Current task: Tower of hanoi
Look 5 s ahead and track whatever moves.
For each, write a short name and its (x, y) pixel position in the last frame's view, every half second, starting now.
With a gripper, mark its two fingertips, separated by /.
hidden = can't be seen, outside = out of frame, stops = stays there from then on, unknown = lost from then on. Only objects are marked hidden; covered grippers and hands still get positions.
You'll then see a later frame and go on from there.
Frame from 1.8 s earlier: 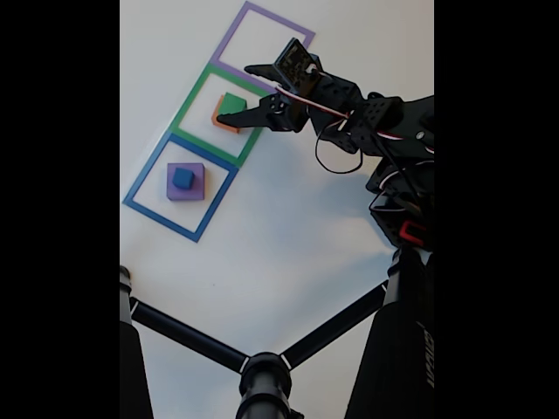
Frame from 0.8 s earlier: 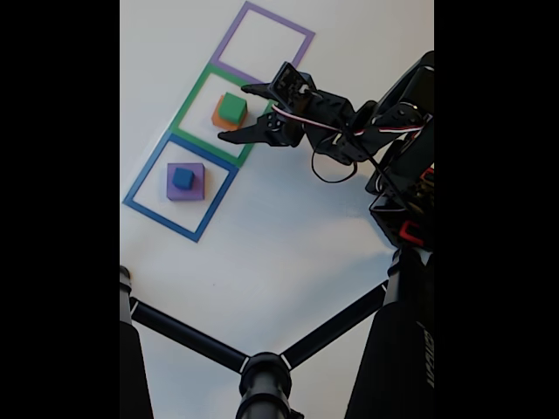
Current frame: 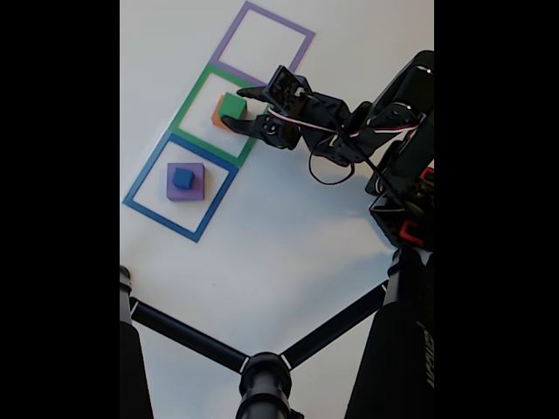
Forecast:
green cube: (233, 107) (234, 105) (247, 89) (275, 68) (314, 45) (304, 35) (282, 29) (269, 40) (266, 51) stops
black robot gripper: (221, 118)/(237, 93) (223, 114)/(237, 92) (236, 99)/(252, 75) (264, 77)/(280, 54) (302, 51)/(317, 29) (291, 41)/(309, 22) (269, 35)/(288, 19) (257, 45)/(276, 29) (252, 56)/(274, 39) (245, 52)/(271, 32) (252, 64)/(273, 44)

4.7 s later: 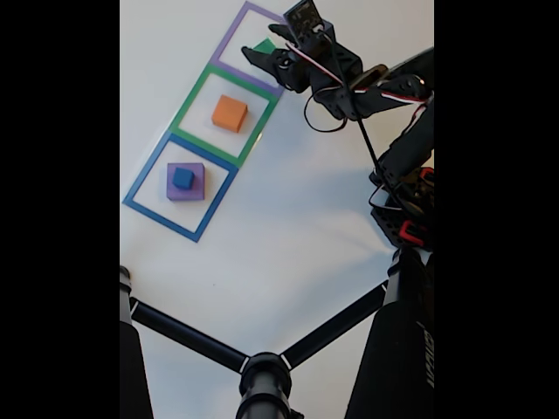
black robot gripper: (242, 48)/(269, 27) (258, 74)/(276, 56) (275, 100)/(283, 85) (271, 132)/(274, 109) (238, 172)/(242, 125) (208, 197)/(213, 136) (190, 201)/(195, 142) (183, 211)/(184, 155) (180, 220)/(180, 164) (181, 205)/(183, 166) (180, 199)/(183, 166)

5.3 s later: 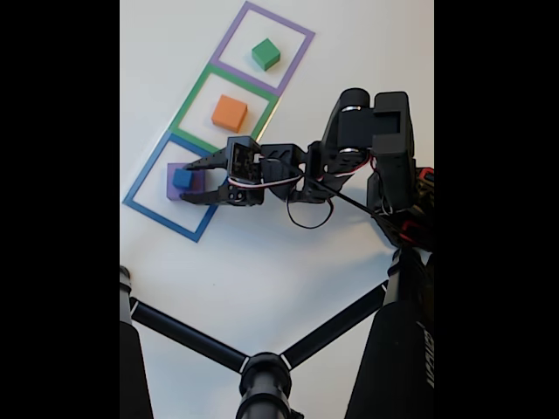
small blue cube: (183, 178) (183, 178) (175, 159) (242, 96) (301, 55) (300, 47) (284, 46) (269, 45) (266, 42) (266, 44) (266, 48)
black robot gripper: (181, 196)/(183, 168) (181, 189)/(184, 168) (172, 171)/(176, 148) (240, 110)/(251, 84) (297, 70)/(312, 46) (294, 60)/(310, 40) (278, 57)/(294, 40) (261, 53)/(278, 39) (258, 51)/(274, 37) (256, 52)/(274, 37) (252, 53)/(274, 36)

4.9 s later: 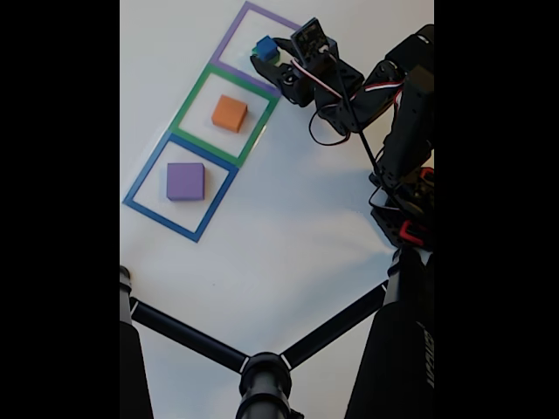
black robot gripper: (251, 57)/(273, 39) (257, 37)/(279, 21) (277, 37)/(294, 21) (294, 62)/(308, 40) (280, 94)/(299, 61) (239, 119)/(267, 70) (225, 129)/(252, 79) (224, 133)/(250, 83) (220, 139)/(244, 89) (216, 145)/(238, 95) (217, 141)/(238, 97)

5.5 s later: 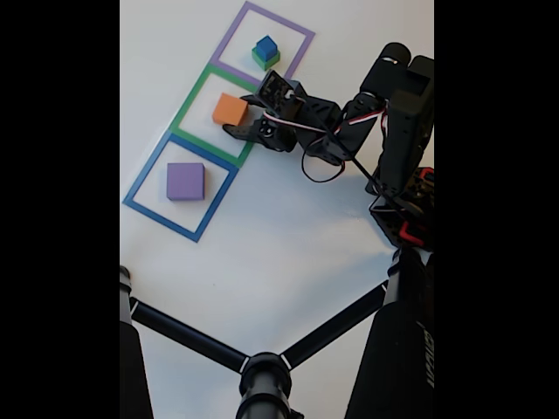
orange cube: (230, 111) (226, 105) (225, 87) (269, 89) (287, 110) (233, 137) (186, 160) (175, 170) (182, 175) stops
black robot gripper: (223, 127)/(239, 97) (219, 122)/(237, 91) (218, 106)/(238, 72) (265, 111)/(285, 65) (284, 134)/(298, 83) (230, 158)/(242, 113) (185, 179)/(194, 139) (174, 188)/(182, 150) (180, 192)/(186, 156) (183, 194)/(188, 158) (183, 198)/(188, 154)

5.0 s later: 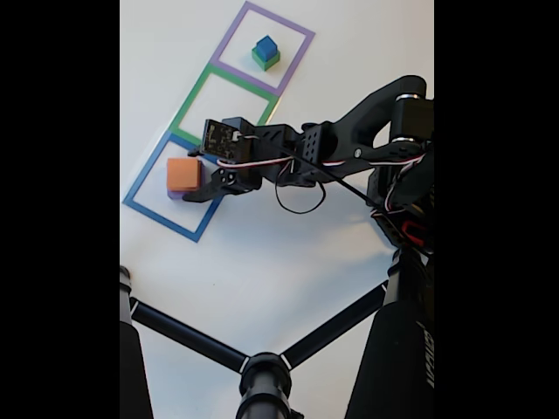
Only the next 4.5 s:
black robot gripper: (183, 198)/(188, 154) (163, 201)/(167, 146) (231, 152)/(237, 112) (299, 104)/(308, 78) (346, 65)/(359, 49) (307, 64)/(332, 39) (267, 63)/(304, 29) (249, 67)/(291, 29) (248, 71)/(287, 35) (245, 72)/(282, 37)

